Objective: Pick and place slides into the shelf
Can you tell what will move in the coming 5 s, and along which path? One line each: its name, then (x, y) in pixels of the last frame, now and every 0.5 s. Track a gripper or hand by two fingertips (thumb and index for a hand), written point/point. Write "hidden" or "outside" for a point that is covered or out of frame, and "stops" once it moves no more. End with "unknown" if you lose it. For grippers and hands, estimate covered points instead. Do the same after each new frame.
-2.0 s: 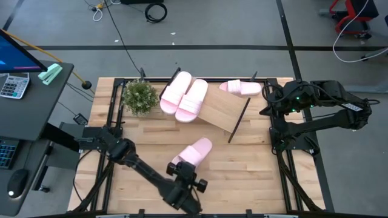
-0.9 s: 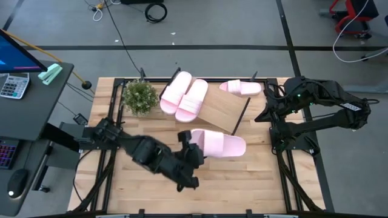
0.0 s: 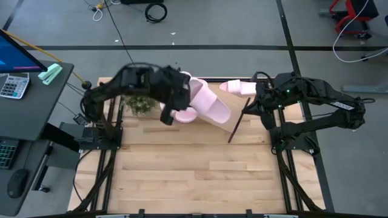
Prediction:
pink slide sandal: (208, 101) (210, 101) (215, 99) (219, 97) (219, 97) (218, 98) (218, 99) (218, 99) (219, 99) (219, 97) (221, 93)
robot's left gripper: (192, 105)/(192, 105) (191, 103)/(191, 103) (199, 97)/(199, 97) (202, 95)/(202, 95) (202, 92)/(202, 92) (202, 94)/(202, 94) (202, 94)/(201, 94) (201, 94)/(201, 94) (201, 94)/(201, 94) (203, 93)/(202, 93) (207, 87)/(205, 89)
robot's right gripper: (242, 112)/(242, 112) (239, 105)/(239, 104) (238, 102)/(238, 101) (238, 101)/(238, 101) (237, 100)/(237, 100) (233, 102)/(233, 101) (229, 104)/(233, 101) (222, 107)/(226, 102) (227, 103)/(231, 99) (220, 101)/(224, 97) (223, 97)/(224, 96)

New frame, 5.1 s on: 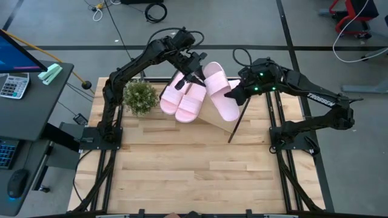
pink slide sandal: (221, 91) (225, 90) (230, 88) (228, 88) (227, 88) (226, 88) (226, 88) (222, 91) (217, 96) (215, 98) (214, 99)
robot's left gripper: (208, 84)/(206, 87) (214, 70)/(212, 74) (213, 57)/(212, 62) (206, 44)/(207, 47) (210, 70)/(210, 72) (203, 86)/(203, 86) (186, 80)/(186, 80) (183, 82)/(184, 82) stops
robot's right gripper: (224, 96)/(225, 94) (232, 93)/(233, 92) (234, 91)/(236, 90) (238, 84)/(241, 84) (227, 93)/(229, 94) (228, 92)/(230, 93) (228, 92)/(230, 93) (222, 94)/(224, 95) (218, 98)/(220, 100) (215, 101)/(217, 103) (214, 101)/(218, 104)

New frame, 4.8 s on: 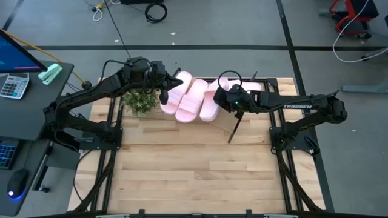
robot's right gripper: (215, 101)/(217, 103) (213, 100)/(217, 103) (217, 102)/(221, 104) (217, 106)/(223, 109) (219, 111)/(225, 113) (218, 108)/(225, 110) (219, 114)/(226, 115) (223, 110)/(229, 111) (222, 108)/(228, 109) (219, 106)/(225, 107) (218, 103)/(223, 103)

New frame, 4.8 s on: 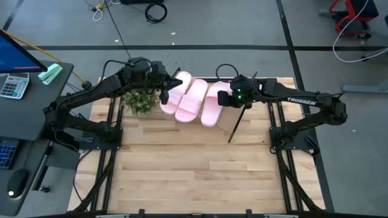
robot's left gripper: (182, 82)/(183, 82) (183, 82)/(183, 82) (182, 83)/(182, 83) (182, 83)/(182, 83) (181, 81)/(181, 81) (180, 78)/(180, 78) (179, 76)/(179, 76) (179, 75)/(179, 76) (178, 73)/(178, 73) (172, 64)/(172, 64) (168, 60)/(169, 61)
robot's right gripper: (218, 103)/(224, 104) (217, 104)/(223, 105) (217, 107)/(222, 108) (222, 98)/(227, 100) (240, 89)/(243, 90) (243, 79)/(247, 80) (233, 70)/(238, 71) (231, 75)/(236, 77) (240, 74)/(247, 76) (249, 81)/(256, 83) (246, 79)/(253, 82)

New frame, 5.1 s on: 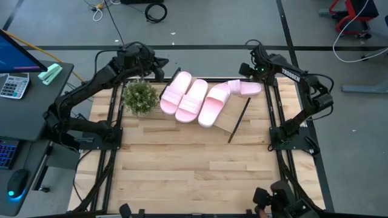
pink slide sandal: (241, 88) (241, 88) (241, 88) (241, 88) (241, 88) (241, 88) (241, 88) (241, 88) (241, 88) (243, 82) (255, 59)
hand on the right: (259, 211)/(270, 208) (253, 197)/(264, 194) (267, 201)/(276, 195) (266, 199)/(275, 193) (270, 195)/(279, 189) (269, 193)/(279, 188) (265, 201)/(274, 194) (257, 208)/(266, 201) (250, 210)/(260, 204) (254, 204)/(263, 199) (267, 199)/(275, 195)
robot's right gripper: (247, 77)/(253, 80) (240, 67)/(246, 68) (253, 75)/(260, 74) (252, 74)/(259, 73) (254, 72)/(261, 72) (251, 66)/(258, 67) (246, 68)/(252, 69) (237, 76)/(243, 75) (233, 85)/(240, 86) (232, 81)/(233, 81) (249, 52)/(249, 52)

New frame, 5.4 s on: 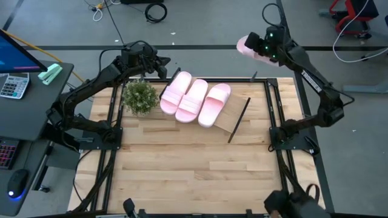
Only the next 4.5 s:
pink slide sandal: (259, 51) (250, 68) (250, 79) (245, 80) (248, 75) (238, 55) (222, 39) (238, 68) (240, 79) (232, 86)
robot's left gripper: (170, 59)/(171, 59) (170, 60)/(170, 60) (172, 61)/(172, 62) (185, 73)/(185, 73) (193, 85)/(193, 85) (190, 78)/(190, 79) (190, 78)/(190, 79) (189, 78)/(190, 78) (187, 73)/(187, 73) (187, 72)/(187, 73)
robot's right gripper: (253, 44)/(254, 44) (245, 62)/(246, 62) (252, 74)/(252, 75) (244, 76)/(244, 76) (250, 69)/(250, 70) (234, 45)/(234, 45) (225, 28)/(225, 29) (243, 57)/(243, 57) (246, 69)/(246, 69) (236, 77)/(235, 77)

